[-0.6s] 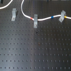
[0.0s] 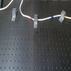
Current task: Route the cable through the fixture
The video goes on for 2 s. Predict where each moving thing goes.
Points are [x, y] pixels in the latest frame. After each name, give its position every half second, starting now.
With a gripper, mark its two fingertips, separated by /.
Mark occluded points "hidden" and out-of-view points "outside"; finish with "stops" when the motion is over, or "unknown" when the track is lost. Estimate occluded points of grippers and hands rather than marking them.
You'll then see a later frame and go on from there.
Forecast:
white cable with colored bands: [31, 18] [31, 18] [32, 19] [33, 19] [34, 20]
robot gripper: outside [15, 3]/[16, 1] [13, 3]/[14, 2] [11, 7]/[12, 6] [9, 11]/[9, 10]

